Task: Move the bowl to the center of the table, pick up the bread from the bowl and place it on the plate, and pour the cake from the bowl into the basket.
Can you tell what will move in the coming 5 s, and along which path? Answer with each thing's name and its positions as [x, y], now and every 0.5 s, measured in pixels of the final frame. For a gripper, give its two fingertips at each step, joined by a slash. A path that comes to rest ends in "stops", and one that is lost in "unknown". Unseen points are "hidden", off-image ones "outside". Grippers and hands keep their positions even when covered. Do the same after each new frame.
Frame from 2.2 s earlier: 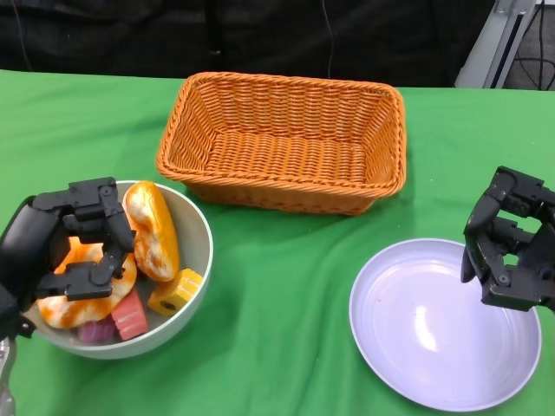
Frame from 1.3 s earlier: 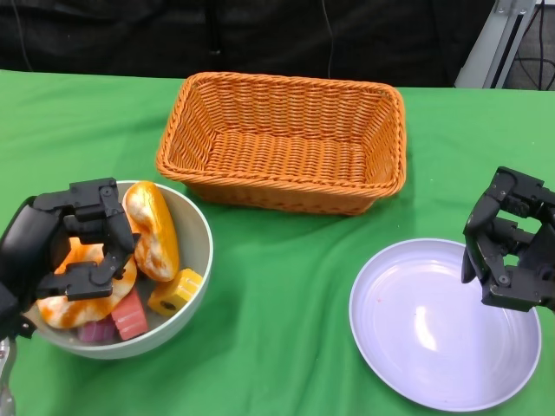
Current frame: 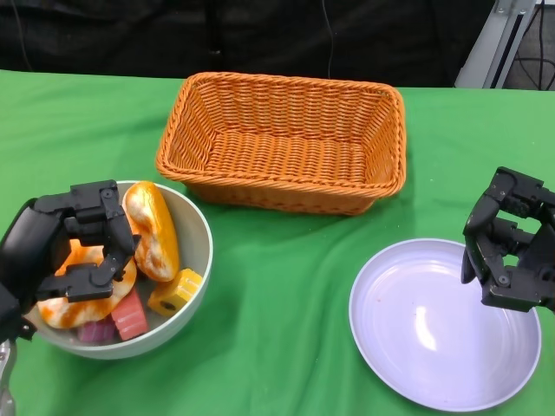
left gripper: [122, 258]/[132, 253] [124, 259]/[133, 254] [126, 259]/[135, 254] [124, 252]/[135, 245] [112, 229]/[121, 206] [85, 196]/[66, 131] [58, 203]/[27, 153] [48, 215]/[16, 180] [49, 223]/[25, 199] [54, 223]/[40, 209] [60, 224]/[54, 212]
right gripper: [469, 238]/[467, 232] [469, 239]/[466, 233] [469, 240]/[466, 234] [468, 240]/[466, 234] [468, 240]/[466, 234] [468, 240]/[466, 234] [467, 239]/[465, 233] [466, 237]/[463, 231] [465, 236]/[462, 230] [463, 235]/[460, 229] [458, 237]/[455, 231]

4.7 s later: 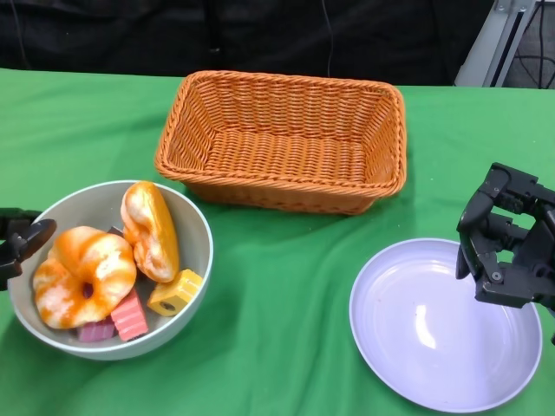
grey-green bowl: [110, 270] [127, 273] [168, 276] [224, 272] [257, 272] [248, 286] [234, 297] stops
twisted ring bread: [151, 231] [165, 235] [198, 236] [244, 230] [268, 228] [260, 239] [246, 247] stops
striped ring bread: [84, 277] [99, 281] [139, 288] [194, 282] [227, 282] [222, 306] [211, 325] stops
yellow cake slice: [175, 292] [191, 296] [229, 294] [274, 285] [296, 284] [297, 286] [293, 289] stops
coral pink cake slice: [127, 313] [144, 317] [189, 320] [246, 312] [276, 310] [277, 320] [274, 330] [271, 335] stops
purple cake slice: [94, 317] [108, 321] [149, 327] [206, 322] hidden hidden [226, 352] stops
chocolate cake slice: [121, 253] [135, 256] [155, 262] hidden hidden hidden [210, 286] stops
left gripper: [55, 224]/[47, 214] [66, 226]/[64, 215] [88, 230]/[96, 225] [128, 232]/[141, 232] [161, 237]/[175, 239] [151, 252]/[166, 249] [134, 257]/[152, 254] [100, 231]/[116, 225] [93, 181]/[97, 152] [93, 181]/[101, 164] [91, 182]/[102, 172]
right gripper: [462, 235]/[460, 229] [457, 238]/[453, 231] [455, 238]/[452, 231] [456, 238]/[453, 230] [456, 237]/[453, 230] [456, 237]/[453, 230] [456, 237]/[453, 230] [456, 237]/[452, 229] [456, 234]/[443, 224] [401, 258]/[376, 214] [332, 270]/[305, 197]

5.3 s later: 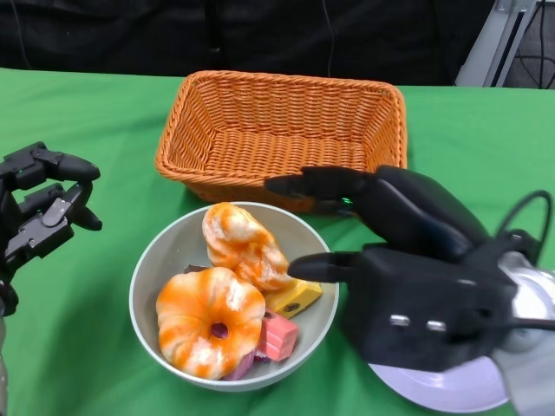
twisted ring bread: [245, 248] [245, 248] [245, 248] [245, 248] [245, 247] [244, 249] [243, 252] [243, 254] [250, 245] [260, 242] [280, 225]
left gripper: [89, 182]/[100, 174] [94, 185]/[103, 178] [94, 185]/[105, 179] [95, 194]/[107, 187] [96, 195]/[106, 188] [97, 197]/[108, 190] [99, 200]/[112, 195] [102, 205]/[116, 199] [103, 207]/[118, 201] stops
right gripper: [288, 269]/[265, 184] [257, 255]/[244, 178] [245, 252]/[231, 201] [231, 246]/[214, 201] [227, 246]/[209, 202] [227, 250]/[206, 205] [229, 252]/[202, 209] [231, 253]/[200, 211] [237, 241]/[212, 201] [246, 236]/[225, 197] [273, 215]/[253, 175]

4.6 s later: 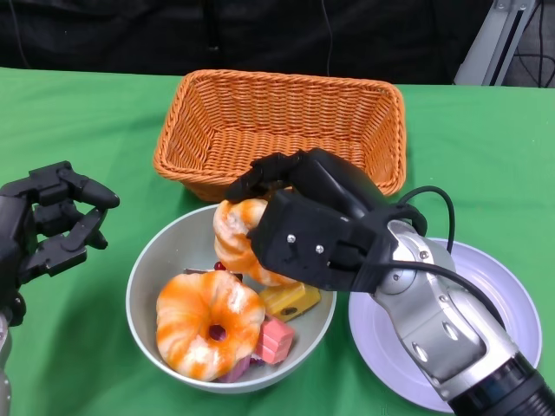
twisted ring bread: [262, 242] [284, 221] [317, 223] [365, 259] [413, 294] [431, 311] [441, 323] [445, 327] [443, 327] [430, 357] [424, 369]
right gripper: [248, 235]/[227, 197] [279, 210]/[260, 169] [317, 209]/[300, 166] [367, 244]/[351, 200] [417, 279]/[402, 233] [433, 296]/[415, 251] [440, 309]/[419, 266] [447, 322]/[422, 264] [443, 335]/[419, 263] [433, 337]/[410, 250] [429, 320]/[405, 229]

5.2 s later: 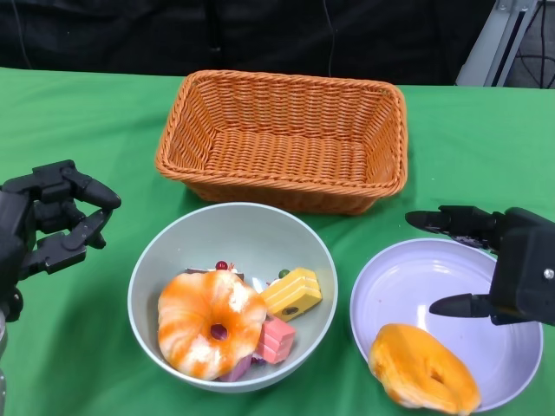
striped ring bread: [211, 325] [211, 325] [211, 325] [211, 325] [211, 325] [210, 325] [209, 325] [211, 302] [215, 305] [219, 315] [215, 317]
left gripper: [109, 209]/[121, 204] [109, 209]/[121, 204] [111, 209]/[123, 204] [110, 208]/[123, 203] [104, 203]/[116, 197] [91, 195]/[104, 189] [75, 185]/[87, 178] stops
right gripper: [429, 309]/[405, 218] [415, 269]/[376, 179] [376, 244]/[323, 164] [323, 244]/[258, 181] [282, 279]/[215, 228] [257, 308]/[190, 262] [242, 332]/[177, 288] [231, 328]/[170, 275] [232, 339]/[174, 290] [237, 354]/[179, 310] [232, 360]/[166, 307]

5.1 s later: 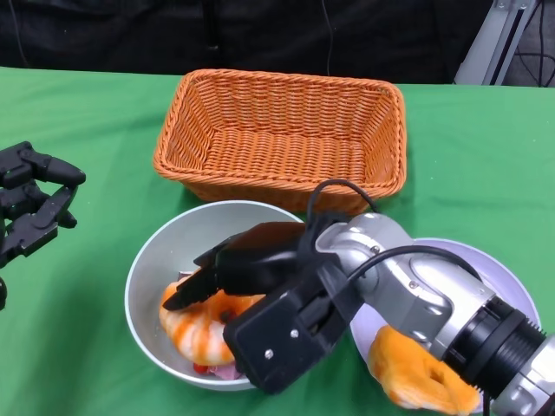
grey-green bowl: [229, 296] [229, 296] [229, 296] [233, 296] [241, 295] stops
striped ring bread: [214, 318] [210, 318] [208, 317] [211, 314] [221, 295] [225, 286] [254, 274] [346, 248] [434, 244] [450, 263] [434, 273]
chocolate cake slice: [208, 289] [208, 289] [208, 289] hidden hidden hidden hidden [232, 280] stops
left gripper: [74, 185]/[86, 179] [73, 184]/[86, 177] [73, 182]/[88, 176] [75, 184]/[92, 178] [76, 185]/[94, 180] [77, 188]/[96, 183] [76, 190]/[93, 183] [69, 192]/[88, 185] [62, 193]/[80, 187] stops
right gripper: [232, 361]/[164, 306] [223, 361]/[156, 310] [212, 356]/[151, 310] [202, 347]/[159, 311] [209, 320]/[175, 284] [210, 299]/[178, 263] [242, 279]/[211, 239] [339, 251]/[320, 202] [428, 251]/[414, 204] [435, 282]/[420, 237] [415, 292]/[395, 250]

